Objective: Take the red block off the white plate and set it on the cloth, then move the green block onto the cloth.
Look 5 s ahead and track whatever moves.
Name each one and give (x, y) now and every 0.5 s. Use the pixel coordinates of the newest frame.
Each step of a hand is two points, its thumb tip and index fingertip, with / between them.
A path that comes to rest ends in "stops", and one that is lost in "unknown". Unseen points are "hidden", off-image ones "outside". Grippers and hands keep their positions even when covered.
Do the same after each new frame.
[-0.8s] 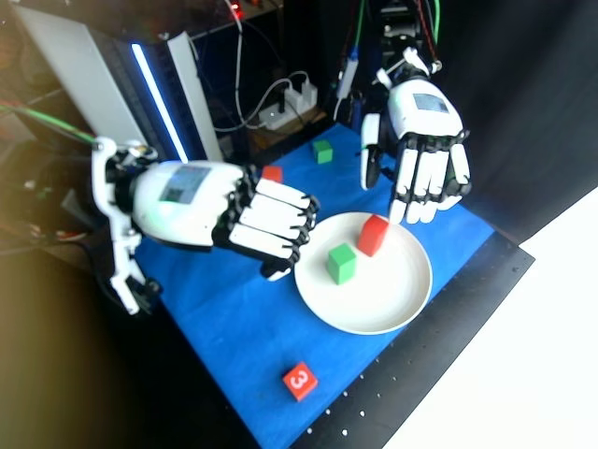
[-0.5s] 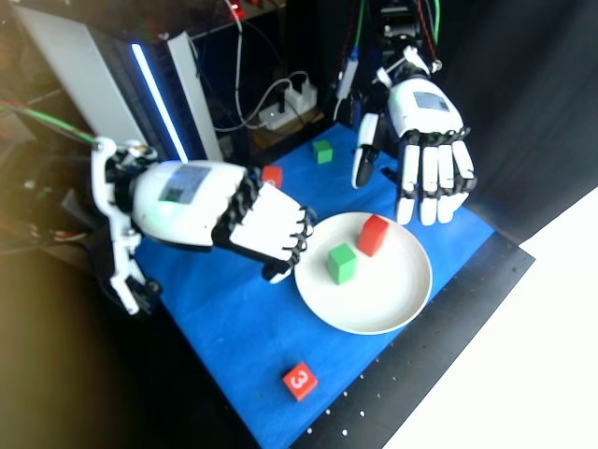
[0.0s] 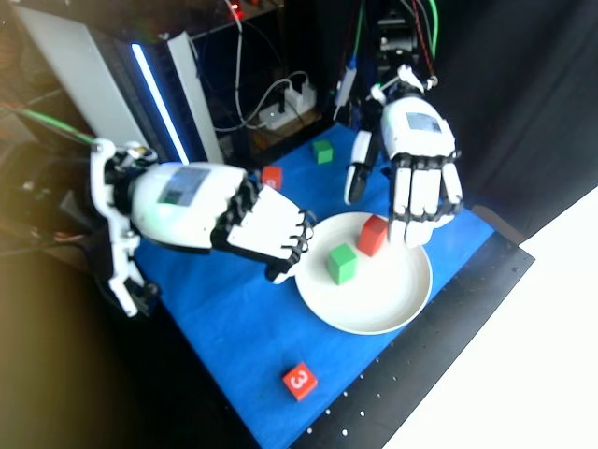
red rectangular block: (373, 235) (373, 235) (377, 235) (376, 208) (355, 175) (332, 170) (323, 180) stops
left robot hand: (268, 217)/(305, 227) (268, 217)/(305, 228) (268, 217)/(305, 228) (269, 216)/(306, 227) (269, 217)/(305, 228) (267, 219)/(304, 230) (266, 219)/(304, 230) (284, 218)/(320, 226) (310, 221)/(346, 225) (326, 239)/(366, 243) (334, 249)/(375, 251)
right robot hand: (349, 202)/(394, 245) (354, 217)/(386, 256) (365, 222)/(383, 254) (366, 193)/(377, 219) (344, 159)/(353, 183) (322, 156)/(329, 178) (306, 158)/(326, 189) (313, 145)/(355, 181) (332, 130)/(391, 162) (338, 129)/(395, 160) (342, 129)/(398, 158)

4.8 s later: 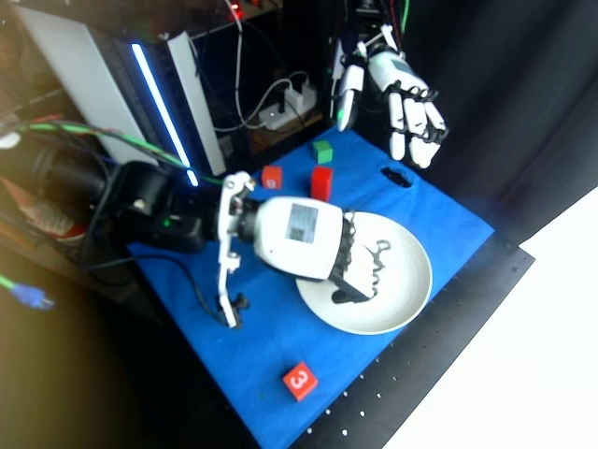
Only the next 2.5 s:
green rectangular block: hidden hidden hidden (303, 209) (253, 199) (234, 205)
left robot hand: (335, 251)/(377, 254) (333, 245)/(371, 245) (324, 233)/(358, 230) (287, 198)/(315, 195) (237, 190)/(264, 187) (219, 196)/(246, 195)
right robot hand: (341, 129)/(397, 158) (344, 129)/(399, 158) (346, 128)/(400, 156) (349, 124)/(403, 151) (349, 120)/(404, 146) (349, 119)/(404, 145)

